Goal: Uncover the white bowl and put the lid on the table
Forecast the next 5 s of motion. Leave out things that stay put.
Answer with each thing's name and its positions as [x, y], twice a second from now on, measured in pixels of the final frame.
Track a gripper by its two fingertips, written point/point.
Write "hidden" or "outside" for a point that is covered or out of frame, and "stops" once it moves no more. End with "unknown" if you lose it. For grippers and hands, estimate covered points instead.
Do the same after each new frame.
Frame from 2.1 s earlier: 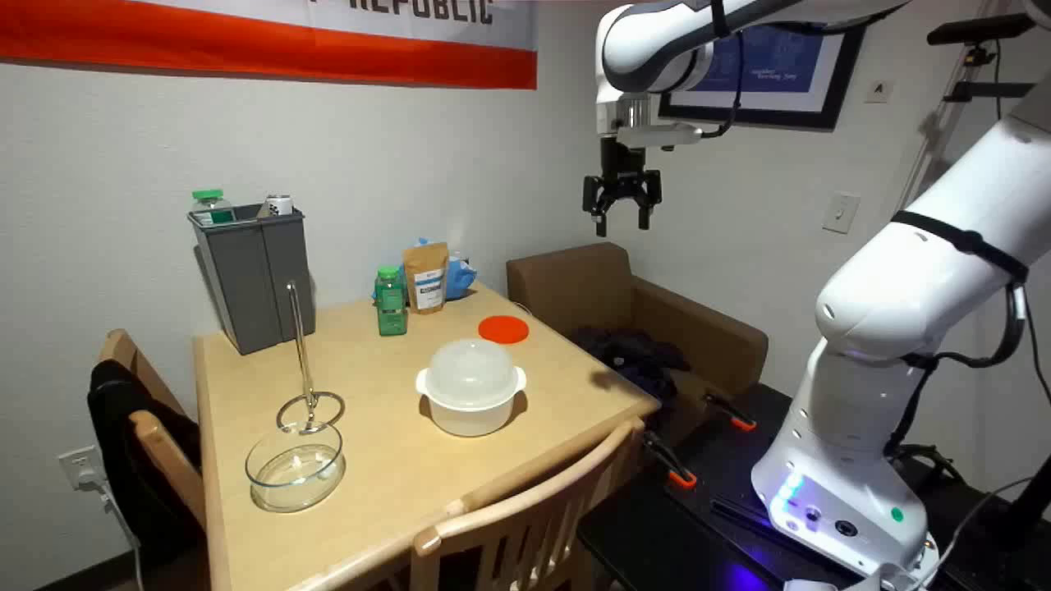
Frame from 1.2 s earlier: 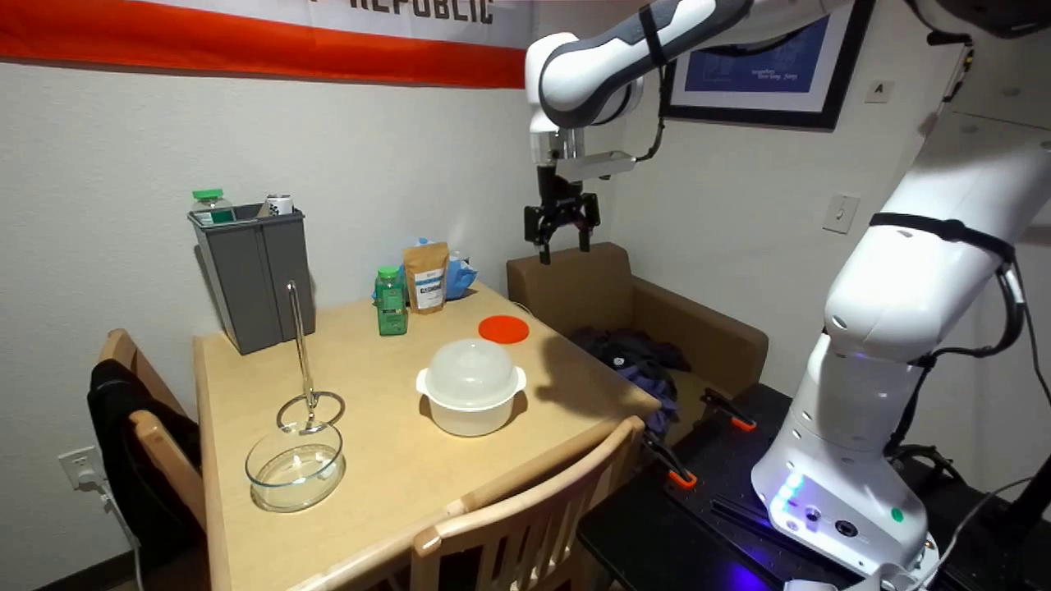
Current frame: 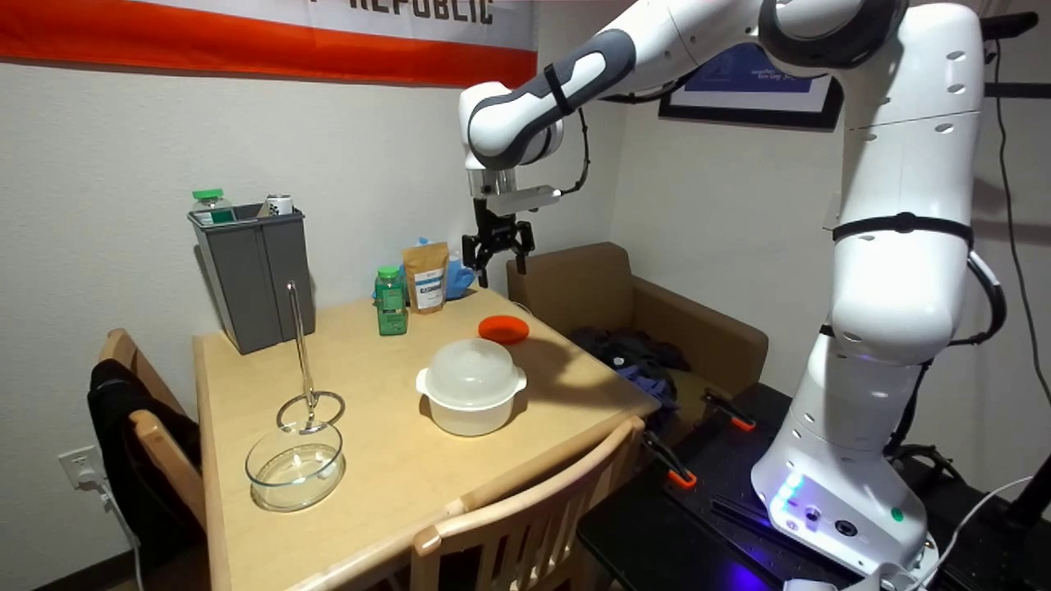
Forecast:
gripper: [519, 275]/[485, 287] [502, 309]/[470, 322] [492, 322]/[460, 335] [492, 328]/[461, 341] [487, 349]/[455, 363] [480, 348]/[447, 362] [471, 352]/[444, 364] [469, 343]/[444, 354] [484, 341]/[464, 350] [493, 347]/[470, 356] [490, 351]/[471, 359]

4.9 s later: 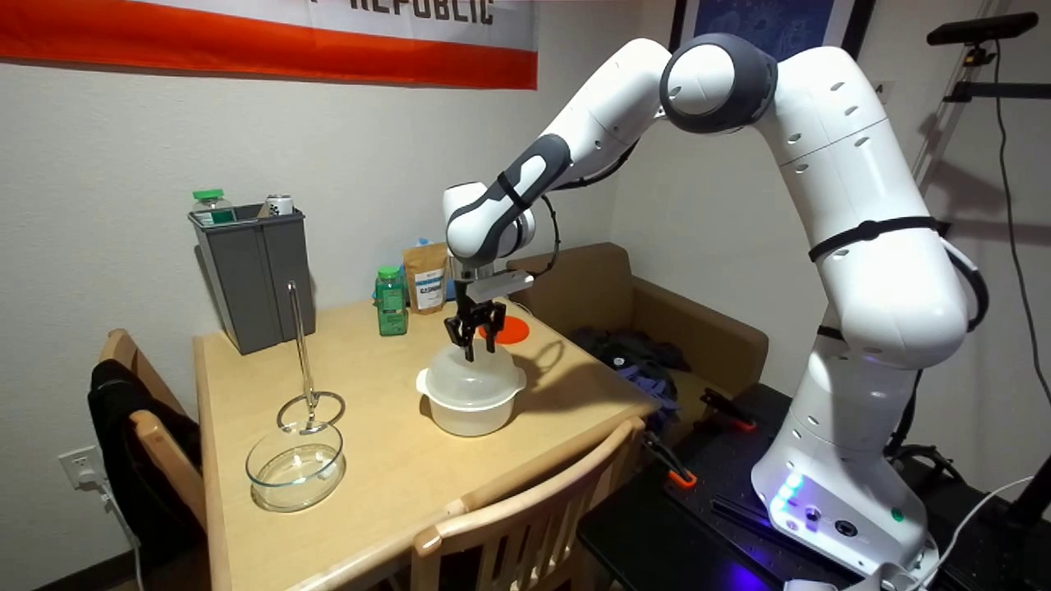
translucent domed lid: [471, 374] [471, 374] [471, 374] [471, 374] [471, 374] [471, 374] [470, 369] [469, 360] [480, 336] [503, 330] [532, 343]
gripper: [491, 351]/[470, 359] [487, 348]/[468, 356] [486, 348]/[466, 357] [485, 349]/[463, 358] [480, 353]/[465, 359] [480, 353]/[465, 359] [478, 350]/[463, 356] [476, 339]/[461, 345] [485, 315]/[470, 322] [509, 311]/[494, 316] [541, 324]/[525, 327]

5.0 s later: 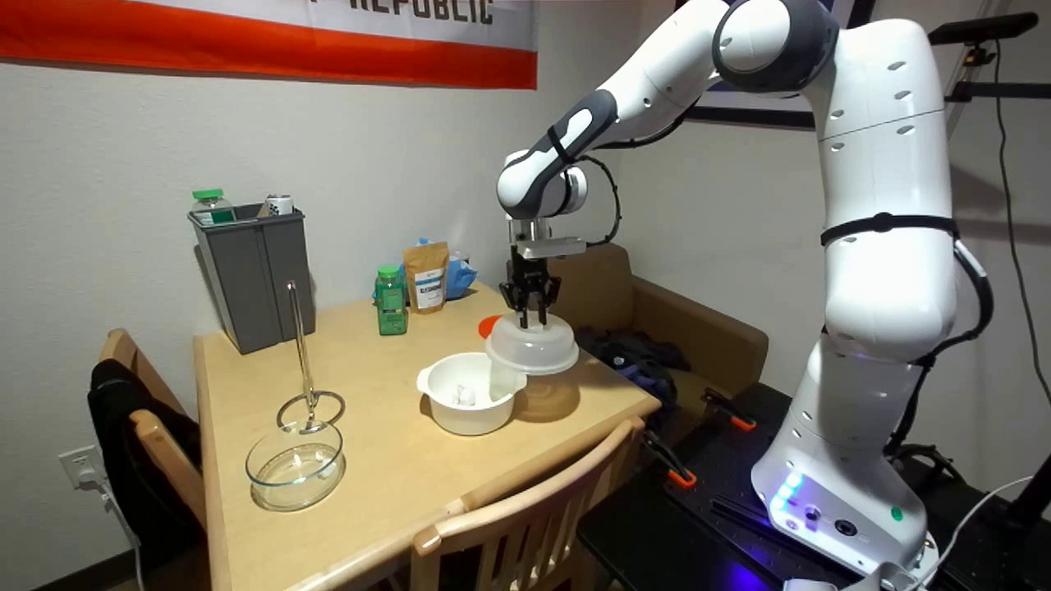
translucent domed lid: [532, 343] [552, 358] [562, 358] [569, 355] [575, 358] [573, 378] [570, 387] stops
gripper: [541, 324]/[525, 327] [565, 343]/[548, 343] [575, 342]/[557, 342] [583, 338]/[565, 336] [587, 342]/[569, 340] [584, 361]/[567, 359] [582, 370]/[565, 368] stops

